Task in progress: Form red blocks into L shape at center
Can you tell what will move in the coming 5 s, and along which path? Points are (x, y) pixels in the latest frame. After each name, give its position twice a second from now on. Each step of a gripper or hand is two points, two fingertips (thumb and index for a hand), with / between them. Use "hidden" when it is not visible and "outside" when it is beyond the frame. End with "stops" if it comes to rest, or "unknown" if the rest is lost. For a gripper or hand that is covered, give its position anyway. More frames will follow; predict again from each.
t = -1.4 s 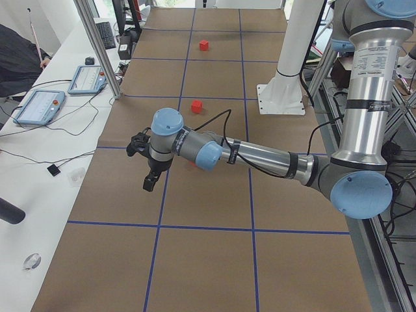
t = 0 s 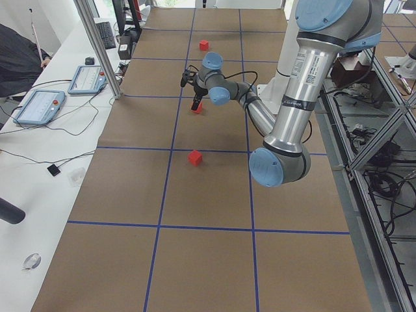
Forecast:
red block: (196, 107) (196, 107) (196, 107) (196, 107) (196, 107) (196, 106) (195, 102) (194, 97) (193, 91) (193, 93) (194, 95)
robot's left gripper: (193, 110)/(198, 97) (198, 104)/(202, 92) (196, 104)/(201, 93) (196, 106)/(200, 95) (196, 108)/(201, 97) (196, 111)/(201, 101) (196, 109)/(199, 101) (195, 101)/(196, 94) (194, 94)/(194, 88) (193, 96)/(194, 90) (194, 98)/(194, 92)

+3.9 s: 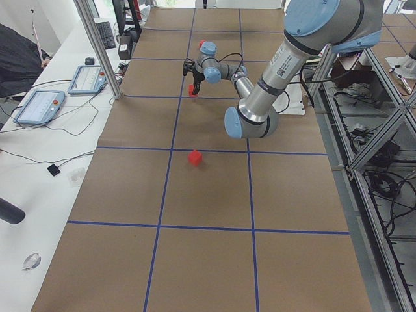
robot's left gripper: (194, 94)/(194, 88) (193, 95)/(194, 89) (194, 98)/(194, 92) (194, 99)/(194, 89) (188, 93)/(189, 82) (178, 105)/(181, 94) (172, 116)/(175, 104) (172, 119)/(175, 107) stops
robot's right gripper: (205, 8)/(206, 3) (205, 8)/(206, 3) (206, 8)/(206, 3) (205, 8)/(205, 3) (203, 10)/(202, 6) (206, 23)/(201, 20) (210, 39)/(203, 35) (209, 42)/(201, 38) (208, 44)/(200, 39) (209, 47)/(201, 42) (207, 48)/(203, 45)

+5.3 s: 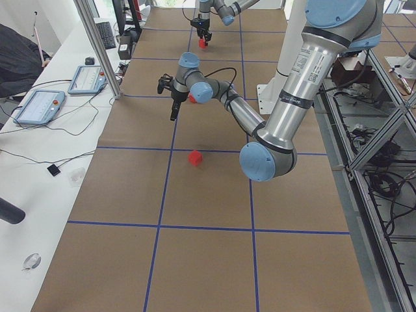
red block: (203, 43) (199, 44) (198, 50) (203, 64) (206, 77) (209, 85) (210, 91) (208, 92) (207, 93) stops
robot's left gripper: (172, 120)/(175, 108) (169, 123)/(173, 110) (162, 134)/(168, 121) (162, 141)/(168, 128) (162, 145)/(168, 132) (161, 150)/(167, 136) stops
robot's right gripper: (206, 46)/(202, 43) (202, 42)/(199, 40) (199, 53)/(197, 51) (201, 69)/(200, 66) (209, 82)/(209, 78) (213, 92)/(213, 88) (211, 95)/(211, 90) (208, 96)/(209, 91) (206, 98)/(207, 93) stops

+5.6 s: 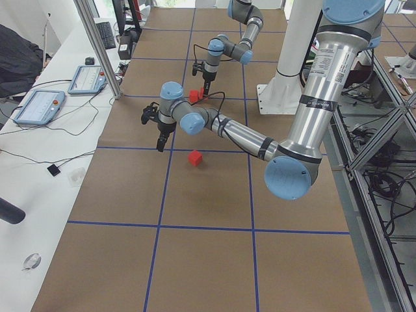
human hand: (45, 61)/(44, 64) (36, 59)/(33, 63) (26, 57)/(22, 62) (19, 55)/(15, 60) (15, 52)/(10, 57) (12, 49)/(6, 55) outside outside outside outside outside
robot's left gripper: (161, 151)/(167, 137) (161, 151)/(167, 137) (161, 150)/(167, 136) (170, 150)/(175, 136) (184, 155)/(184, 139) (187, 155)/(191, 141) (187, 149)/(195, 137) (186, 153)/(195, 141) (185, 156)/(194, 145) (186, 157)/(196, 146) (188, 160)/(198, 149)
robot's right gripper: (204, 98)/(205, 92) (204, 98)/(204, 90) (201, 96)/(202, 87) (196, 85)/(197, 77) (192, 75)/(194, 67) (192, 73)/(193, 65) (191, 69)/(191, 61) stops

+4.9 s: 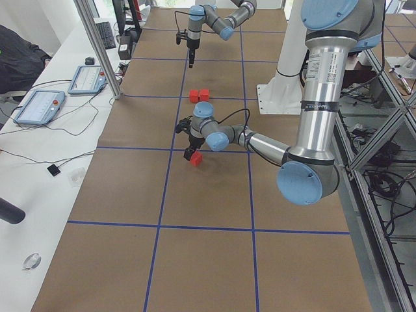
red block: (195, 157) (195, 158) (196, 158) (196, 151) (195, 142) (192, 130) (189, 118) (187, 108) (188, 106) (190, 103) (192, 101)
robot's left gripper: (188, 159)/(198, 148) (189, 161)/(198, 150) (189, 161)/(197, 152) (190, 157)/(196, 151) (189, 141)/(192, 134) (191, 127)/(187, 120) (193, 120)/(185, 116) (190, 114)/(181, 112) (192, 113)/(183, 111) (195, 108)/(186, 107) (196, 105)/(188, 104)
robot's right gripper: (191, 68)/(191, 60) (191, 68)/(191, 60) (191, 68)/(192, 60) (191, 68)/(191, 60) (190, 66)/(190, 58) (188, 57)/(187, 49) (192, 46)/(190, 39) (196, 43)/(194, 37) stops

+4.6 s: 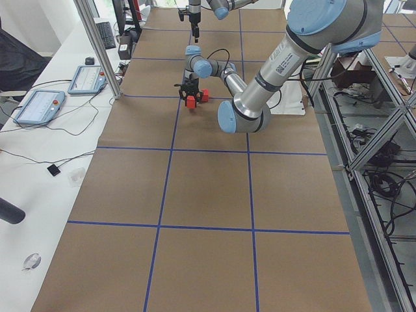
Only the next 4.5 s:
robot's left gripper: (195, 107)/(187, 106) (197, 105)/(189, 104) (198, 104)/(190, 103) (200, 104)/(191, 103) (201, 104)/(190, 103) (202, 104)/(188, 102) (201, 105)/(187, 102) (202, 110)/(190, 107) (197, 109)/(197, 109) (197, 107)/(197, 107)

